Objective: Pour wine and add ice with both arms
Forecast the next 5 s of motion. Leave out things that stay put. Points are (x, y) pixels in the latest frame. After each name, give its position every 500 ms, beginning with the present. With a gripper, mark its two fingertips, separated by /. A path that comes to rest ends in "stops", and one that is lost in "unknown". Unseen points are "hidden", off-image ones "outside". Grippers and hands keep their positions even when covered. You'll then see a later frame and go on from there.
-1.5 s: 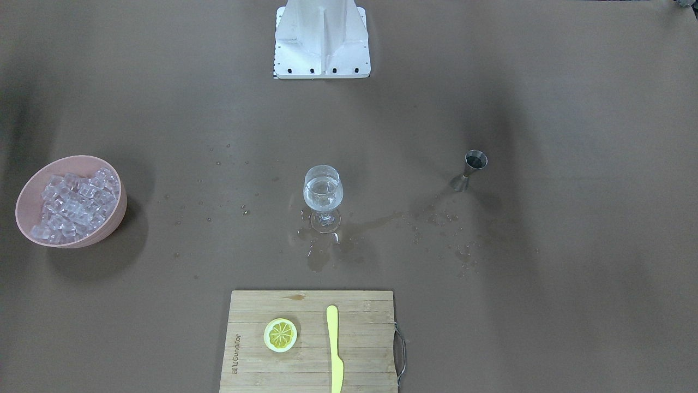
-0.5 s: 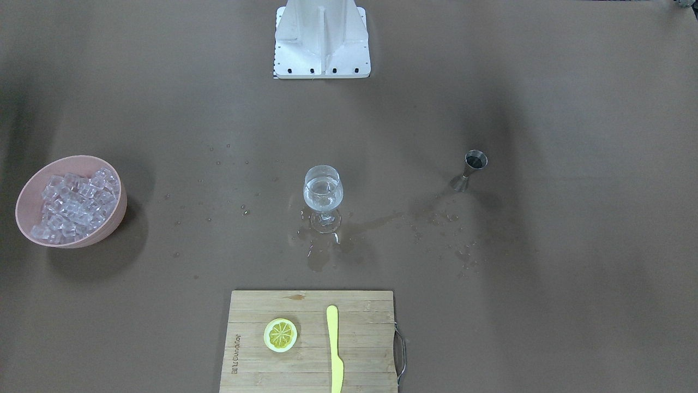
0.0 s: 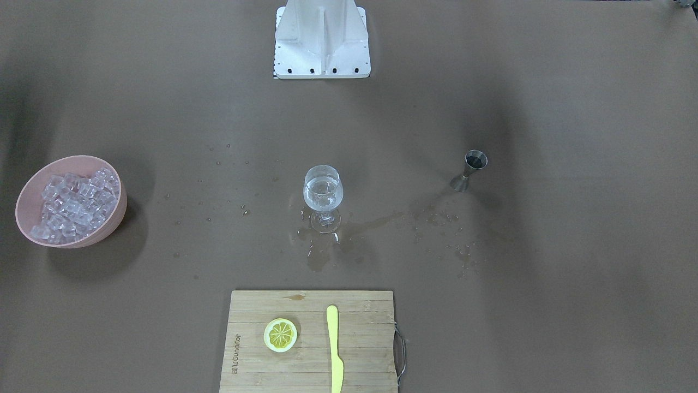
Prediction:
robot's left gripper: outside outside outside outside (697, 166)/(651, 162) (570, 155)/(528, 156) (492, 145)/(453, 149) (467, 134)/(432, 141) (466, 128)/(432, 138) (474, 132)/(441, 145) (474, 142)/(443, 155)

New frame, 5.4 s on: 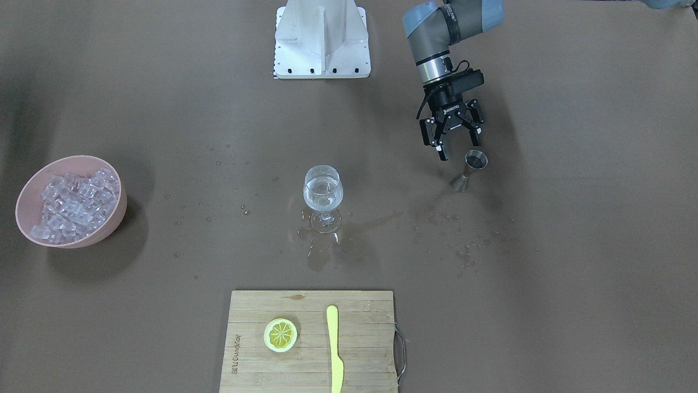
steel jigger: (470, 170) (470, 170) (470, 170) (470, 170) (470, 170) (470, 170) (470, 170) (466, 155) (455, 148) (443, 141) (426, 138)
robot's left gripper: (477, 148)/(446, 161) (476, 154)/(445, 168) (478, 157)/(447, 171) (484, 163)/(454, 177) (487, 169)/(460, 183) (484, 175)/(461, 187) (478, 181)/(470, 185) (475, 173)/(466, 176) (461, 164)/(450, 167) (447, 163)/(436, 164) (438, 166)/(425, 165)

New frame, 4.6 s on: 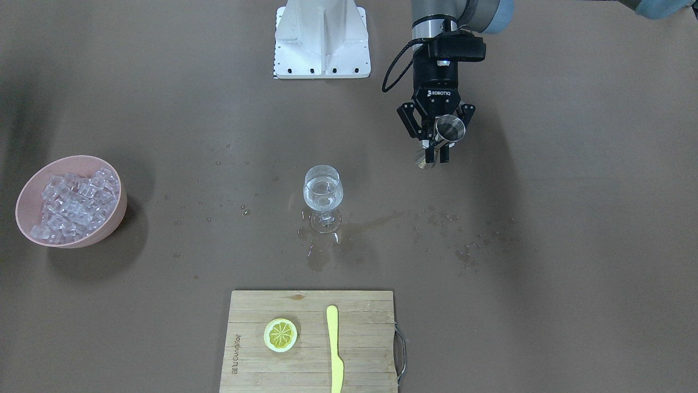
steel jigger: (441, 140) (422, 137) (404, 134) (389, 132) (378, 134) (368, 135) (360, 141) (359, 144) (360, 147) (365, 146) (368, 143)
robot's left gripper: (444, 164)/(433, 164) (434, 165)/(422, 164) (405, 160)/(393, 157) (390, 157)/(379, 153) (381, 157)/(371, 153) (373, 155)/(362, 152) (367, 157)/(358, 153) (368, 165)/(359, 162) (370, 166)/(362, 162) (376, 160)/(368, 157) (382, 158)/(375, 155)

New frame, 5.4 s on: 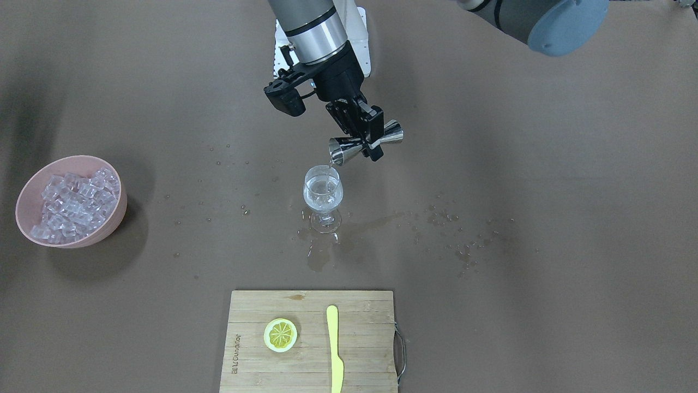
steel jigger: (364, 143) (366, 144) (381, 149) (418, 160) (456, 171) (490, 185) (522, 202) (554, 218) (562, 227) (562, 231) (548, 225)
robot's left gripper: (379, 159)/(372, 156) (379, 161)/(373, 158) (381, 161)/(375, 158) (408, 157)/(400, 154) (464, 179)/(453, 177) (508, 199)/(496, 197) (536, 214)/(523, 213) (555, 238)/(543, 238) (575, 249)/(565, 249) (558, 246)/(548, 247) (542, 239)/(532, 239)

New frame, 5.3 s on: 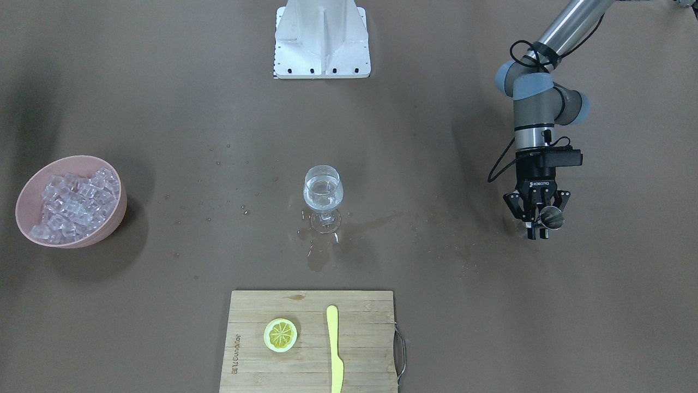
robot's left gripper: (541, 239)/(531, 239) (540, 238)/(530, 239) (542, 238)/(525, 238) (545, 236)/(520, 237) (557, 227)/(517, 229) (551, 212)/(512, 211) (544, 188)/(505, 186) (529, 155)/(490, 150) (554, 149)/(516, 145) (622, 152)/(578, 150) (690, 150)/(637, 150)
robot's right gripper: outside outside outside outside outside outside outside outside outside (55, 152)/(3, 165) (85, 170)/(35, 178)

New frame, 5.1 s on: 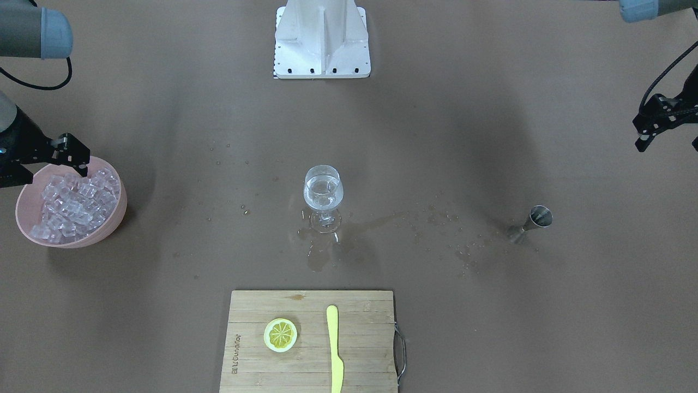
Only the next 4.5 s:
robot's left gripper: (697, 149)/(643, 149) outside/(648, 149) outside/(649, 149) outside/(649, 150) outside/(651, 151) outside/(651, 152) outside/(651, 153) outside/(653, 153) outside/(655, 153) outside/(670, 151)
robot's right gripper: (87, 177)/(37, 183) (91, 196)/(43, 198) (95, 206)/(48, 206) (95, 206)/(52, 206) (97, 204)/(60, 204) (98, 202)/(61, 202) (94, 202)/(57, 202) (88, 204)/(67, 204) (87, 203)/(74, 204) (110, 194)/(96, 196)

